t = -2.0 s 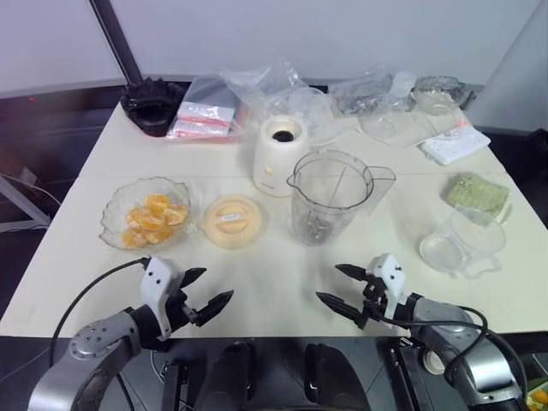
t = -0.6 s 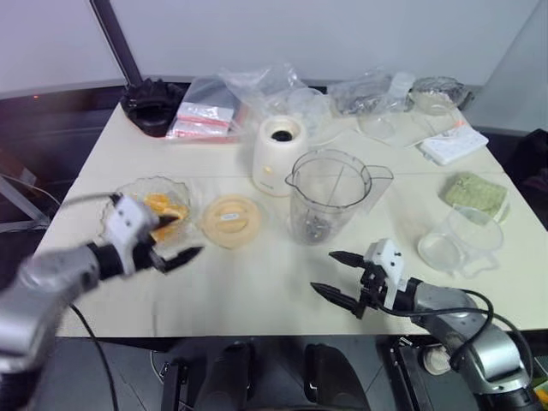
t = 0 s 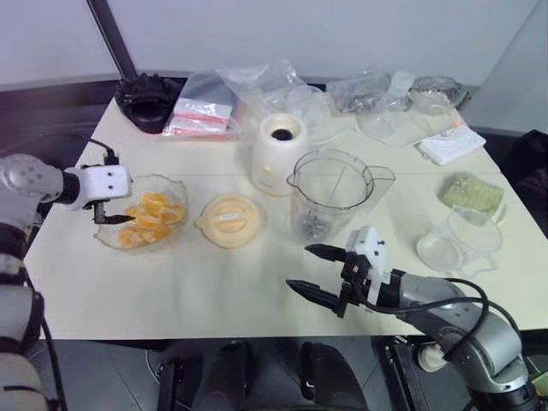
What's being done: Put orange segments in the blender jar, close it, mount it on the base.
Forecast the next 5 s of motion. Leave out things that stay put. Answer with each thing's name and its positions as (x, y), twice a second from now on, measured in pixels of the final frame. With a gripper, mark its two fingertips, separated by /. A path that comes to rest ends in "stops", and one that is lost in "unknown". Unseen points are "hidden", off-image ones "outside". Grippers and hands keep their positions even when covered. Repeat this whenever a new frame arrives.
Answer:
orange segment: (151, 223) (151, 223) (151, 223) (151, 223) (149, 223) (147, 222) (151, 221) (151, 218) (140, 193) (137, 183) (145, 150)
left gripper: (136, 218)/(125, 192) (157, 225)/(152, 199) (155, 233)/(152, 206) (165, 229)/(159, 206) (153, 234)/(149, 212) (144, 237)/(140, 215) (155, 231)/(149, 210) (158, 222)/(154, 215) (146, 199)/(143, 191) (143, 189)/(139, 179) (152, 158)/(148, 145)
right gripper: (285, 281)/(304, 247) (289, 278)/(310, 247) (291, 278)/(313, 246) (287, 275)/(311, 243) (292, 271)/(317, 241) (293, 272)/(319, 242) (293, 273)/(319, 243) (294, 272)/(320, 242) (293, 273)/(318, 244) (299, 270)/(323, 235) (301, 262)/(326, 226)

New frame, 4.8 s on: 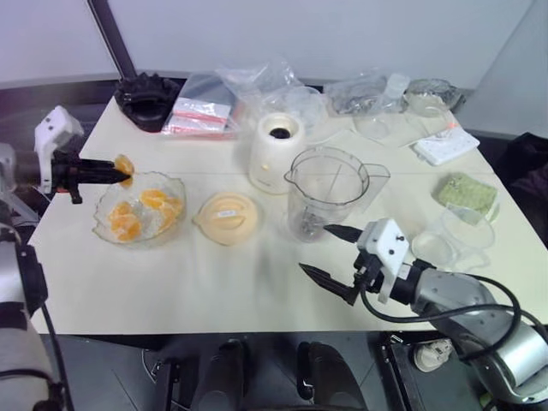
orange segment: (124, 170) (176, 118) (249, 170) (322, 223) (323, 225) (324, 227) (323, 227) (321, 227) stops
left gripper: (132, 177)/(127, 167) (183, 128)/(180, 113) (259, 156)/(260, 128) (335, 184)/(340, 144) (316, 205)/(316, 164) (287, 242)/(285, 198) (286, 255)/(282, 209) (287, 257)/(282, 211) (287, 259)/(283, 213) (285, 260)/(281, 214) (283, 263)/(279, 216)
right gripper: (298, 263)/(323, 227) (306, 260)/(330, 225) (337, 244)/(369, 217) (368, 229)/(408, 209) (415, 249)/(458, 239) (476, 270)/(522, 272) (484, 264)/(529, 269) (475, 256)/(518, 260) (467, 249)/(507, 253) (467, 244)/(490, 246) (467, 241)/(476, 241)

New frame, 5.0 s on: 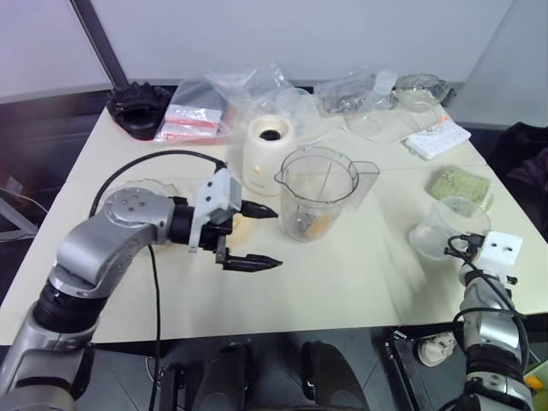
clear plastic measuring cup: (450, 230) (482, 156) (420, 101) (382, 122) (377, 127) (372, 131) (368, 134) (411, 114) (479, 112) (458, 214) (456, 220)
left gripper: (283, 263)/(279, 216) (266, 227)/(258, 183) (255, 193)/(241, 158) (255, 212)/(239, 177) (258, 213)/(241, 178) (259, 213)/(243, 179) (260, 213)/(243, 179) (267, 214)/(251, 178) (279, 216)/(265, 179) (289, 233)/(277, 194) (283, 243)/(272, 205)
right gripper: (467, 241)/(476, 241) (503, 170)/(513, 167) (445, 103)/(450, 95) (411, 114)/(414, 105) (403, 99)/(406, 90) (396, 92)/(400, 83) (391, 92)/(395, 83) (430, 99)/(436, 92) (492, 133)/(501, 129) (473, 225)/(482, 223) (468, 233)/(478, 231)

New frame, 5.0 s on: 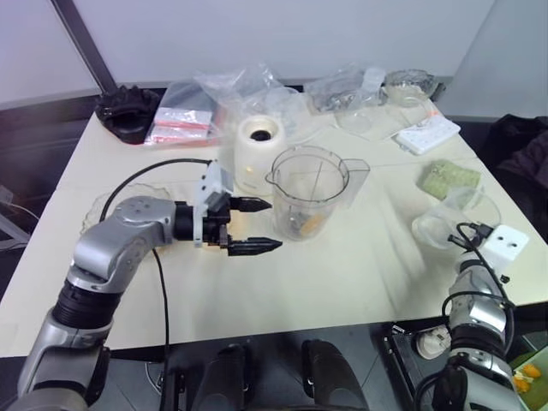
orange segment: (313, 225) (313, 225) (313, 225) (313, 225) (318, 226) (324, 228) stops
peach blender lid: (214, 225) (214, 225) (214, 225) (214, 225) (220, 224) (227, 222) (228, 222) (235, 154) (304, 112) (346, 137) (339, 156)
clear blender jar: (310, 193) (310, 193) (310, 193) (310, 193) (318, 194) (326, 194) stops
left gripper: (283, 243)/(272, 205) (282, 242)/(271, 205) (283, 242)/(271, 205) (261, 244)/(250, 210) (249, 235)/(241, 205) (237, 227)/(231, 200) (237, 222)/(235, 209) (245, 155)/(243, 143) (317, 114)/(314, 99) (359, 139)/(358, 123) (351, 158)/(351, 143)
right gripper: (468, 233)/(478, 231) (461, 231)/(484, 230) (450, 237)/(491, 238) (458, 247)/(509, 256) (425, 243)/(469, 239) (392, 238)/(428, 222) (384, 236)/(419, 218) (380, 232)/(415, 214) (383, 207)/(422, 192) (380, 192)/(421, 180) (372, 196)/(412, 185)

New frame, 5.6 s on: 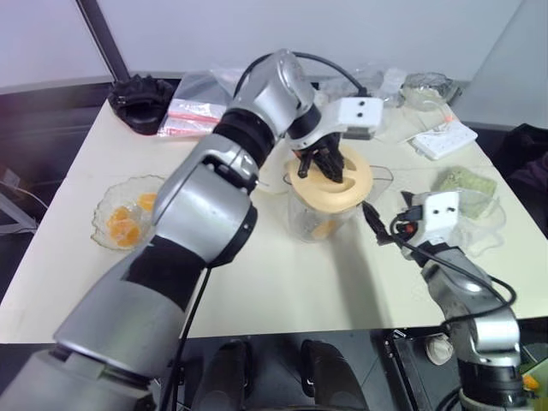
orange segment: (325, 228) (321, 229) (318, 230) (319, 232) (320, 235) (321, 238) (325, 233) (332, 219) (339, 205) (338, 147) (313, 129)
peach blender lid: (331, 178) (327, 178) (320, 181) (321, 183) (323, 186) (326, 190) (329, 182) (333, 163) (337, 143) (339, 69) (311, 44)
clear blender jar: (328, 196) (325, 196) (320, 197) (320, 198) (322, 202) (324, 206) (326, 201) (331, 185) (336, 169) (334, 108) (308, 91)
left gripper: (342, 182)/(343, 167) (336, 183)/(339, 169) (329, 186)/(332, 171) (331, 187)/(333, 173) (334, 188)/(334, 175) (336, 190)/(334, 177) (324, 191)/(318, 171) (289, 186)/(277, 164) (255, 182)/(237, 157) (242, 182)/(216, 163) (233, 173)/(200, 159)
right gripper: (363, 201)/(402, 191) (355, 198)/(386, 188) (355, 196)/(370, 189) (357, 197)/(366, 192) (358, 201)/(367, 196) (359, 206)/(368, 200) (362, 200)/(371, 195) (368, 182)/(376, 177) (374, 165)/(382, 159) (377, 98)/(385, 92) (349, 77)/(357, 72)

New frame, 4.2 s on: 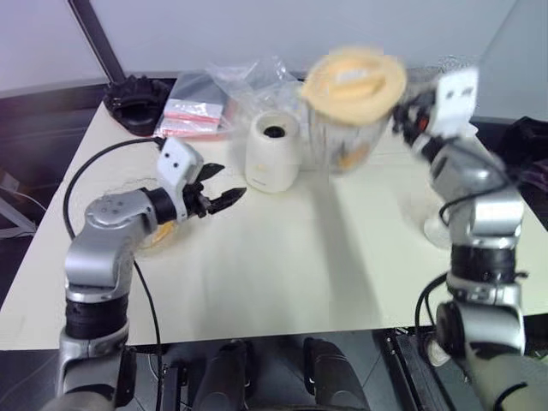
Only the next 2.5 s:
orange segment: (353, 158) (328, 140) (303, 122) (284, 116) (285, 125) (284, 129)
peach blender lid: (355, 84) (328, 59) (300, 34) (277, 28) (275, 40) (273, 47)
clear blender jar: (350, 118) (324, 101) (297, 85) (276, 80) (275, 89) (274, 94)
left gripper: (247, 188)/(225, 166) (238, 178)/(209, 162) (230, 169)/(194, 157) (225, 163)/(184, 154) (223, 164)/(182, 156) (228, 164)/(188, 158)
right gripper: (394, 110)/(402, 104) (366, 90)/(374, 84) (338, 69)/(346, 64) (315, 64)/(323, 59) (311, 75)/(319, 70) (310, 80)/(318, 75)

